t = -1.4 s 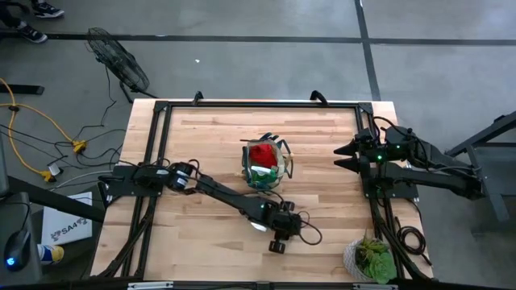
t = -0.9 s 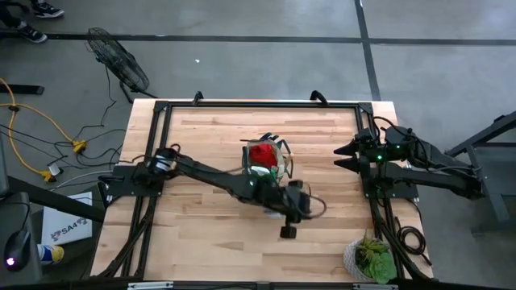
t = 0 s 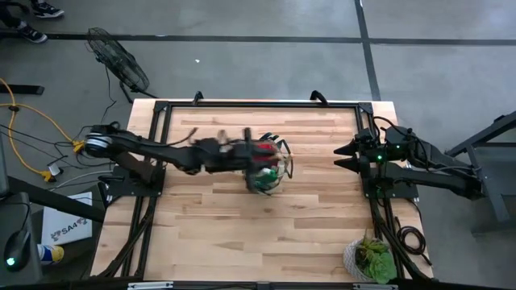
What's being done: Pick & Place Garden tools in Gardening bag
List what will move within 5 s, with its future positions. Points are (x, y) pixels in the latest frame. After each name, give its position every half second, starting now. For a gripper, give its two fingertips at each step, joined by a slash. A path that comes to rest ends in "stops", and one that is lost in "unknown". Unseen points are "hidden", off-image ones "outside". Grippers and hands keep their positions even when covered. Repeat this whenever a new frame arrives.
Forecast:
small trowel with wooden handle: (270, 160) (230, 150) (229, 148) (235, 147) (241, 148) (247, 149) (251, 151) (246, 155) stops
robot's left gripper: (281, 156)/(282, 160) (234, 143)/(235, 147) (223, 139)/(223, 142) (239, 139)/(239, 143) (250, 139)/(250, 142) (256, 139)/(256, 143) (259, 141)/(258, 146) (258, 139)/(258, 146) (253, 136)/(252, 144) (232, 143)/(232, 143) (239, 153)/(239, 153)

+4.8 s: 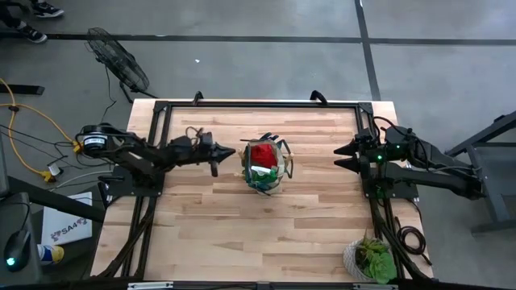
robot's left gripper: (236, 151)/(236, 151) (241, 160)/(241, 160) (240, 154)/(240, 154) (231, 154)/(231, 154) (217, 159)/(217, 159) (213, 163)/(213, 163) (205, 162)/(205, 162) stops

